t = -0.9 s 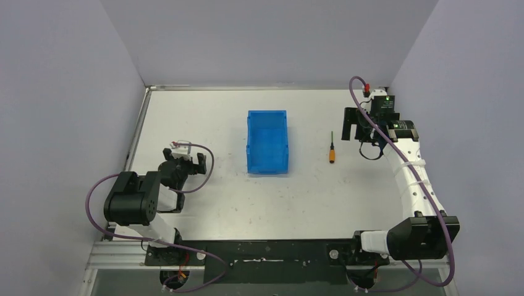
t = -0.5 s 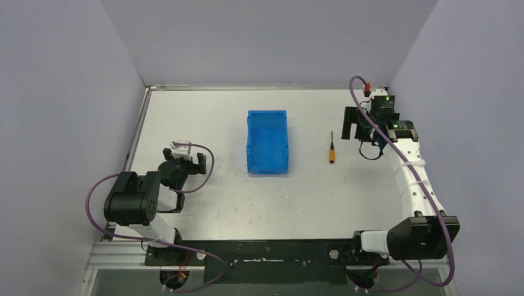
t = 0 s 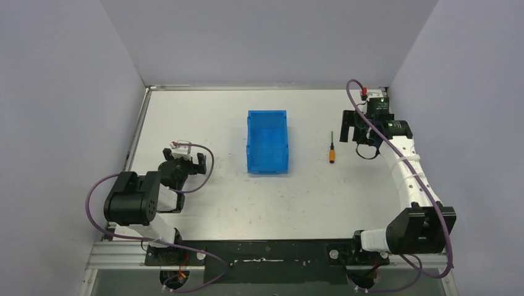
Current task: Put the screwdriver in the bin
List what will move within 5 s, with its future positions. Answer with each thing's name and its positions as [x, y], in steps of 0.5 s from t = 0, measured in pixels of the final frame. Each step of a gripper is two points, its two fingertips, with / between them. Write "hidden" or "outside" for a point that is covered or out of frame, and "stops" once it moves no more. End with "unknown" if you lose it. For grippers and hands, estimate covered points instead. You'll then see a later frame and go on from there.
right gripper: [344, 141]/[357, 141] [333, 147]/[346, 147] [329, 149]/[341, 149] [326, 155]/[338, 155] [330, 156]/[339, 157] [332, 156]/[339, 157] [332, 156]/[339, 157] [335, 147]/[341, 148] [338, 141]/[344, 142] [324, 138]/[330, 139] [297, 137]/[303, 137]

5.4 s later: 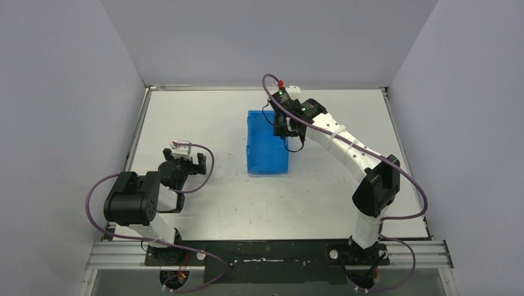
right gripper: [277, 136]/[282, 136] [261, 146]/[268, 146] [259, 153]/[266, 153] [258, 157]/[266, 157] [258, 160]/[268, 160] [257, 155]/[269, 155] [255, 140]/[268, 140] [259, 128]/[272, 128] [282, 121]/[295, 121] [305, 122]/[318, 122] [326, 124]/[339, 124]

